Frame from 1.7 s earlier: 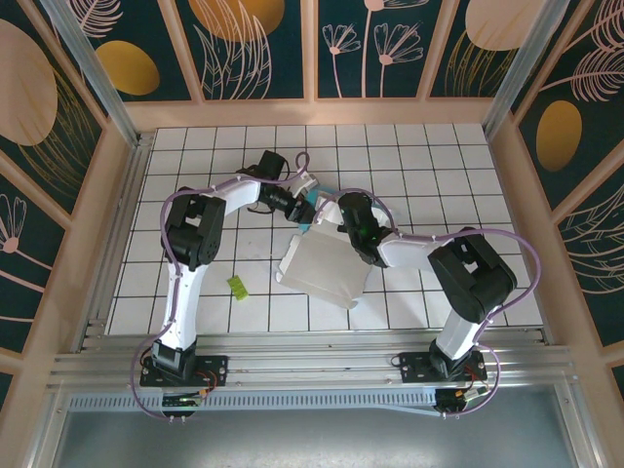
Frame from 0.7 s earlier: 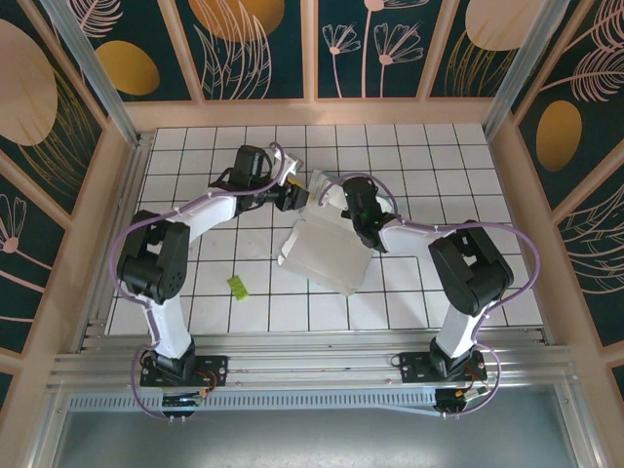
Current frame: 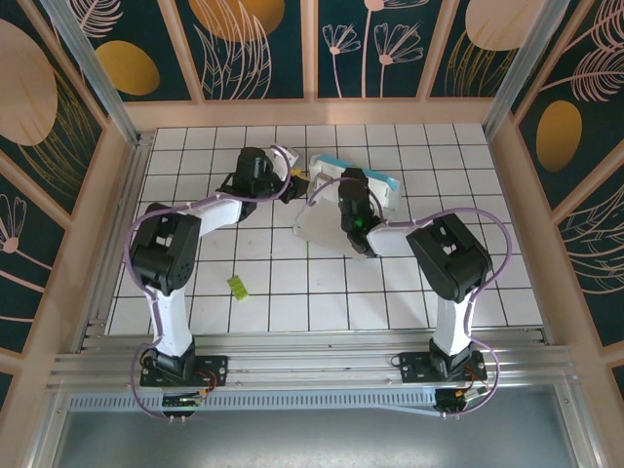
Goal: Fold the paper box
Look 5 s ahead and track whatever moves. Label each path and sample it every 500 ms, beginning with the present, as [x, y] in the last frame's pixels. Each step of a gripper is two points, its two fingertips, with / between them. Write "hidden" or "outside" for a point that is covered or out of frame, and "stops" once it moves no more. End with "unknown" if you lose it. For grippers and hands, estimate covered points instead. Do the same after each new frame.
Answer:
blue and white paper box: [347, 206] [344, 205] [341, 203] [340, 205] [341, 208] [342, 212] [338, 216] stops
robot's left gripper: [299, 172]/[308, 180] [308, 170]/[313, 173] [311, 171]/[311, 171] [319, 173]/[319, 173] [326, 167]/[326, 167] [326, 170]/[330, 172] [328, 163]/[334, 166] [300, 156]/[306, 158] [310, 167]/[315, 169] [312, 159]/[316, 162] [313, 170]/[316, 174]
robot's right gripper: [353, 169]/[353, 169] [348, 174]/[348, 173] [339, 182]/[344, 171] [326, 167]/[347, 153] [355, 174]/[367, 178] [353, 179]/[361, 184] [355, 178]/[361, 182] [358, 179]/[363, 181] [358, 182]/[363, 184] [347, 181]/[354, 180] [346, 182]/[352, 180]

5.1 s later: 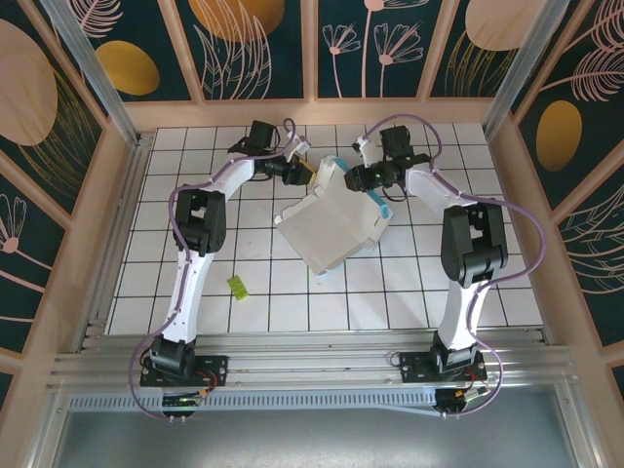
blue and white paper box: [333, 216] [332, 216] [330, 218] [330, 221] [328, 224] [328, 225] [326, 222] [324, 220] [322, 219] stops
robot's left gripper: [312, 172]/[315, 176] [314, 175]/[317, 179] [314, 181]/[317, 185] [315, 191]/[318, 197] [318, 189]/[321, 195] [319, 184]/[321, 188] [321, 183]/[321, 183] [316, 178]/[320, 182] [313, 178]/[314, 179] stops
robot's right gripper: [346, 181]/[352, 179] [343, 181]/[350, 178] [338, 184]/[344, 181] [337, 188]/[343, 184] [334, 191]/[340, 188] stops

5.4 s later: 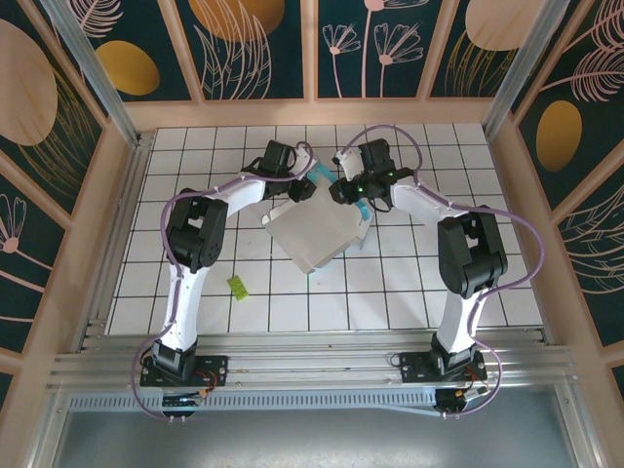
robot's left gripper: [306, 182]/[312, 188] [297, 173]/[306, 179] [257, 158]/[272, 159] [248, 172]/[261, 168] [261, 174]/[273, 169] [261, 173]/[273, 167] [263, 167]/[273, 162] [268, 171]/[276, 166] [272, 170]/[276, 167] [272, 173]/[275, 170] [269, 176]/[276, 172]
robot's right gripper: [332, 192]/[339, 187] [335, 192]/[341, 187] [315, 189]/[316, 180] [307, 199]/[307, 185] [303, 187]/[307, 167] [319, 146]/[332, 142] [327, 146]/[342, 150] [332, 163]/[345, 167] [334, 168]/[343, 171] stops

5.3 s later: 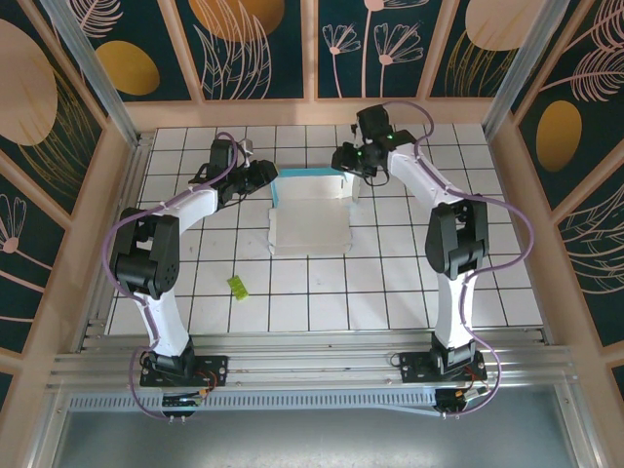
robot's right gripper: [336, 166]/[347, 169] [345, 193]/[356, 198] [343, 193]/[355, 199] [347, 194]/[359, 199] [344, 194]/[352, 199] [337, 190]/[345, 193] [334, 193]/[342, 196] [357, 175]/[373, 177] [354, 182]/[363, 182] [354, 181]/[356, 181] [353, 181]/[355, 182]

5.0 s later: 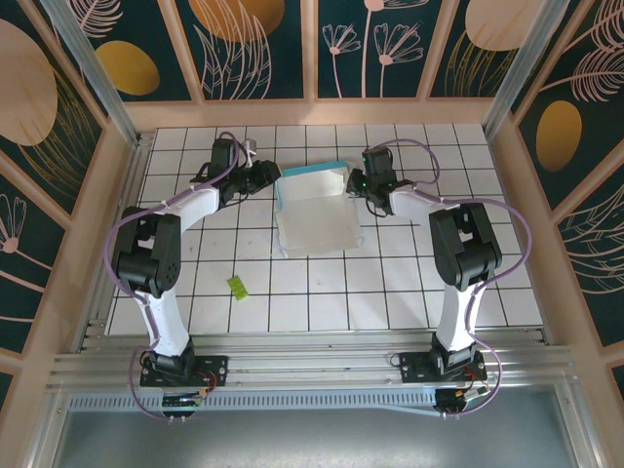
robot's right gripper: [352, 181]/[355, 182] [346, 179]/[349, 181] [347, 196]/[353, 198] [349, 187]/[364, 190] [367, 170]/[380, 166] [358, 182]/[365, 174] [348, 184]/[354, 176] [346, 177]/[350, 172] stops

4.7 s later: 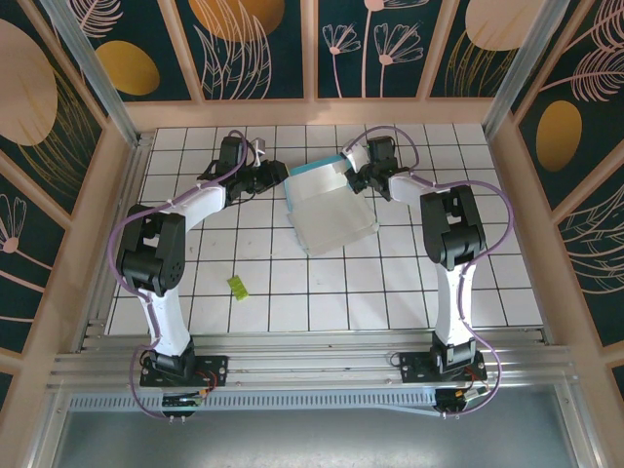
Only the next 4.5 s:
robot's left gripper: [281, 177]/[287, 173] [281, 177]/[287, 173] [282, 177]/[288, 173] [283, 177]/[290, 173] [283, 175]/[290, 172] [284, 175]/[290, 172] [284, 175]/[290, 172] [284, 175]/[290, 172] [273, 162]/[287, 158] [304, 159]/[322, 171]
robot's right gripper: [348, 173]/[349, 173] [349, 176]/[350, 176] [346, 188]/[355, 181] [352, 176]/[361, 170] [353, 171]/[357, 169] [354, 173]/[358, 170] [350, 171]/[353, 168] [350, 169]/[351, 168] [353, 180]/[354, 180] [351, 186]/[351, 185]

